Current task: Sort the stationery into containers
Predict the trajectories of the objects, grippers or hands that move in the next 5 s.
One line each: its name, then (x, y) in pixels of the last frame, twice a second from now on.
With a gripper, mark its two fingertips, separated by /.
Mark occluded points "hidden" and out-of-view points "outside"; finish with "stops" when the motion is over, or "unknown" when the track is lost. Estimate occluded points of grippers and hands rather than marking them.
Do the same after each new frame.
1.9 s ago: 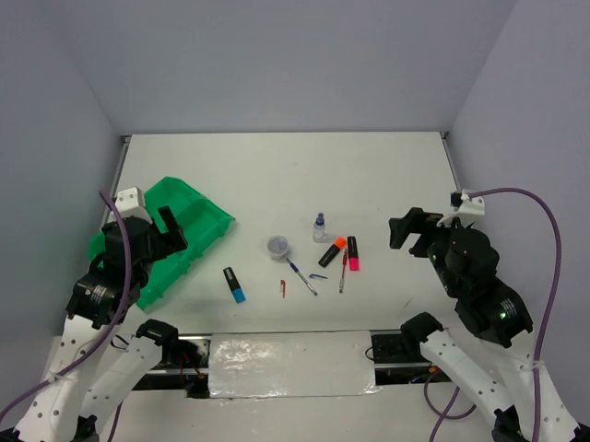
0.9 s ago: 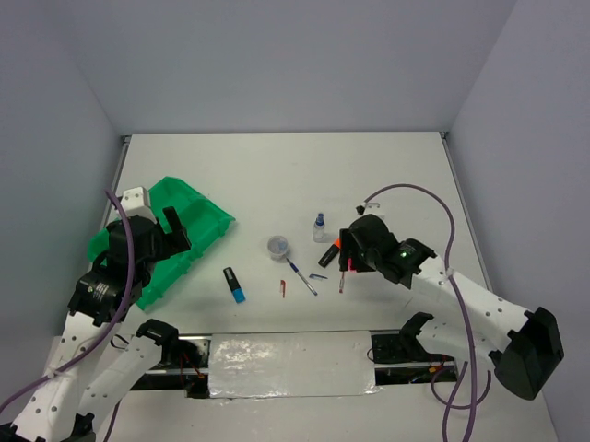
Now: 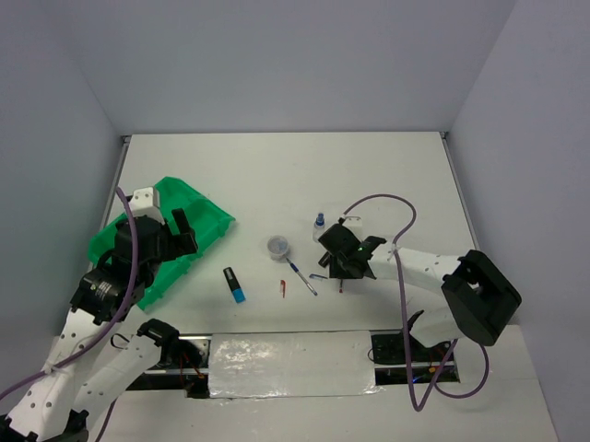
red pen: (343, 269) (339, 268) (345, 273) (356, 260) (364, 261) (363, 262) (362, 263) (361, 263) (349, 271) (310, 291) (289, 289)
red pen cap: (283, 288) (283, 288) (283, 288) (283, 288) (283, 288) (283, 288) (283, 288) (282, 287) (274, 281) (270, 247) (273, 231)
robot's left gripper: (158, 236)/(194, 229) (159, 236)/(195, 230) (160, 236)/(196, 230) (222, 249)/(255, 246) (266, 272)/(294, 273) (265, 279)/(291, 280) (269, 284)/(289, 285) (282, 283)/(282, 283) (274, 276)/(274, 276) (268, 241)/(268, 241) (270, 225)/(270, 225)
robot's right gripper: (336, 272)/(349, 272) (336, 268)/(342, 268) (344, 270)/(344, 270) (356, 253)/(356, 253) (364, 259)/(364, 259) (362, 261)/(362, 261) (361, 261)/(361, 261) (362, 261)/(362, 261) (348, 268)/(348, 268) (309, 286)/(309, 286) (287, 289)/(287, 289)

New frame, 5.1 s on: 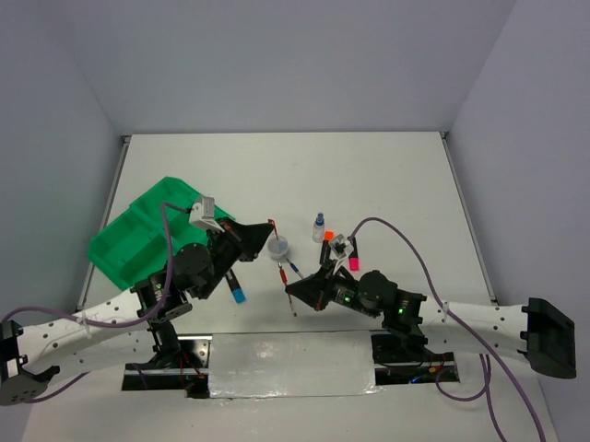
red pen: (287, 288) (287, 277) (288, 272) (288, 269) (289, 264) (288, 259) stops
red pen cap: (274, 229) (276, 229) (279, 232) (282, 234) stops
robot's left gripper: (270, 224)/(270, 224) (273, 225)/(273, 225) (276, 227)/(276, 227) (279, 229)/(279, 229) (281, 231)/(281, 231) (282, 229)/(282, 229) (284, 230)/(284, 230) (276, 226)/(281, 228) (286, 236)/(293, 241) (296, 242)/(300, 246) (298, 245)/(299, 246)
robot's right gripper: (287, 286)/(287, 286) (286, 274)/(286, 274) (287, 268)/(287, 268) (287, 264)/(287, 264) (289, 261)/(289, 261) (287, 255)/(287, 255) stops

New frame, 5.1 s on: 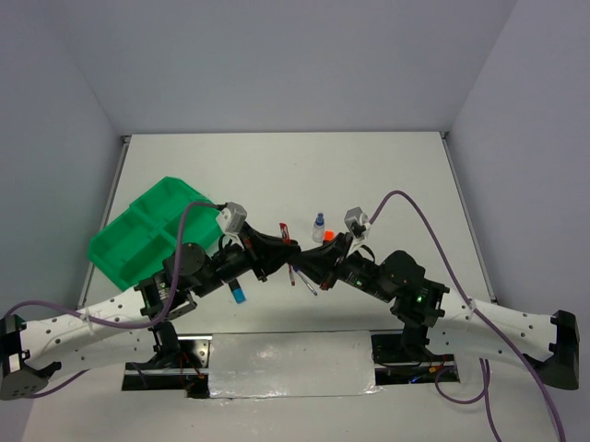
red pen: (289, 257) (288, 262) (290, 260) (292, 259) (291, 262) (292, 271) (293, 274) (288, 277) (282, 279) (271, 269) (248, 245)
red pen cap: (285, 233) (285, 238) (288, 237) (290, 235) (291, 238) (295, 248) (296, 251) (292, 254) (287, 257) (273, 248) (242, 225)
robot's left gripper: (298, 245)/(299, 246) (298, 250)/(299, 252) (295, 247)/(299, 253) (297, 249)/(299, 253) (297, 252)/(299, 256) (298, 264)/(299, 268) (299, 266)/(300, 270) (292, 265)/(294, 269) (287, 271)/(289, 276) (289, 270)/(291, 275) (245, 235)/(250, 235)
robot's right gripper: (288, 255)/(288, 255) (280, 268)/(287, 252) (279, 264)/(279, 263) (286, 261)/(286, 259) (280, 286)/(288, 254) (292, 254)/(307, 224) (284, 249)/(285, 246) (279, 251)/(280, 248) (274, 260)/(275, 257) (274, 267)/(282, 246) (323, 271)/(332, 235)

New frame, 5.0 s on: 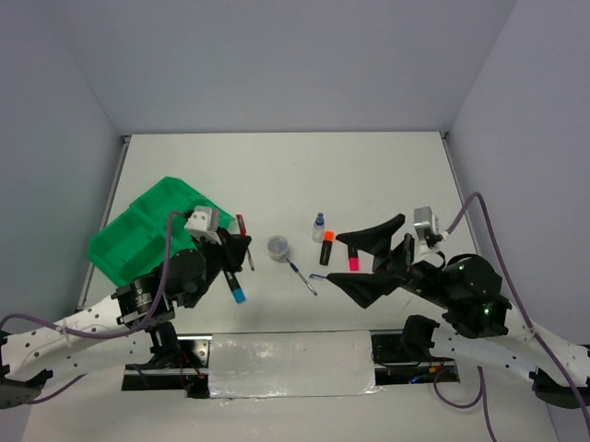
red pen: (247, 244) hidden hidden hidden hidden (197, 226) stops
red pen cap: (241, 224) hidden hidden hidden hidden (206, 211) stops
robot's left gripper: (245, 234)/(249, 235) (182, 184)/(187, 183) (196, 190)/(201, 192) (189, 208)/(197, 210) (177, 205)/(199, 210) (149, 170)/(187, 165) (182, 226)/(211, 217) (189, 236)/(219, 232) (189, 238)/(219, 236) (193, 238)/(222, 239) (197, 239)/(226, 241)
robot's right gripper: (323, 271)/(333, 235) (319, 283)/(330, 250) (330, 295)/(338, 260) (326, 295)/(334, 261) (318, 293)/(329, 261) (310, 271)/(333, 252) (306, 275)/(327, 261) (305, 274)/(320, 257) (319, 277)/(329, 260) (314, 282)/(321, 267) (313, 280)/(316, 274)

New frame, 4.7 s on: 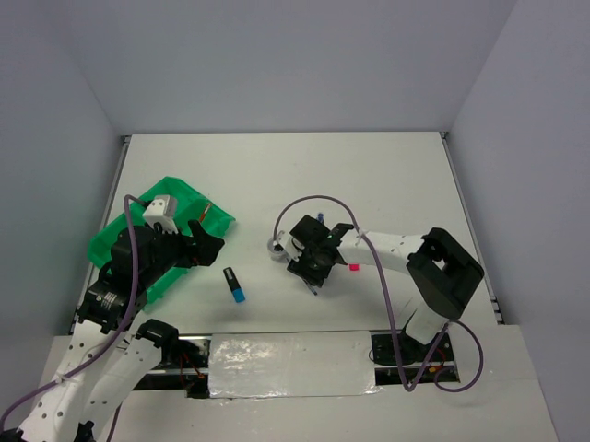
blue pen: (301, 276) (301, 276) (301, 276) (301, 276) (301, 276) (301, 276) (298, 278) (293, 280) (285, 291) (259, 271) (217, 229)
blue pen cap: hidden hidden hidden (335, 235) (351, 233) (371, 231) (370, 231) (359, 224) (292, 183) (256, 167) hidden
robot's left gripper: (195, 238)/(224, 239) (197, 239)/(226, 241) (196, 239)/(225, 241) (218, 253)/(246, 247) (270, 284)/(302, 274) (286, 285)/(312, 270) (285, 283)/(308, 269) (287, 283)/(296, 277) (284, 292)/(288, 290) (266, 283)/(271, 282) (211, 222)/(215, 221)
robot's right gripper: (312, 284)/(319, 270) (314, 277)/(314, 276) (314, 263)/(314, 263) (331, 235)/(331, 235) (358, 228)/(358, 228) (370, 225)/(370, 225) (372, 225)/(372, 225) (369, 225)/(369, 225) (367, 227)/(367, 227) (358, 228)/(361, 227) (339, 232)/(363, 223)

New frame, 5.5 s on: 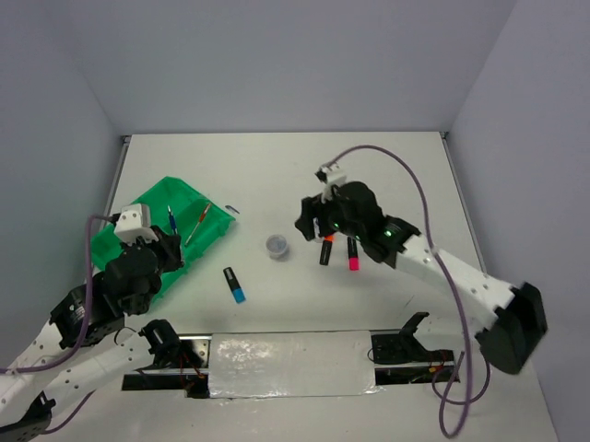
blue pen: (176, 236) (176, 237) (176, 239) (179, 239) (180, 239) (179, 239) (179, 239) (178, 239) (177, 239) (236, 256) (289, 272)
blue pen cap: (232, 209) (232, 209) (232, 209) (232, 209) (232, 209) (236, 209) (246, 208) (255, 207) (264, 206) (300, 205) (332, 203)
robot's left gripper: (175, 235)/(180, 234) (175, 236)/(180, 235) (176, 238)/(181, 238) (178, 238)/(182, 237) (179, 238)/(184, 237) (178, 238)/(182, 237) (177, 238)/(182, 237) (176, 238)/(180, 237) (177, 238)/(182, 238) (236, 243)/(240, 245) (293, 274)/(294, 277)
robot's right gripper: (296, 222)/(316, 213) (238, 188)/(253, 182) (230, 194)/(244, 188) (231, 207)/(245, 201) (227, 211)/(240, 205) (232, 211)/(240, 206) (238, 210)/(241, 208) (265, 231)/(267, 229) (267, 211)/(270, 209) (294, 217)/(297, 217) (330, 208)/(332, 208)

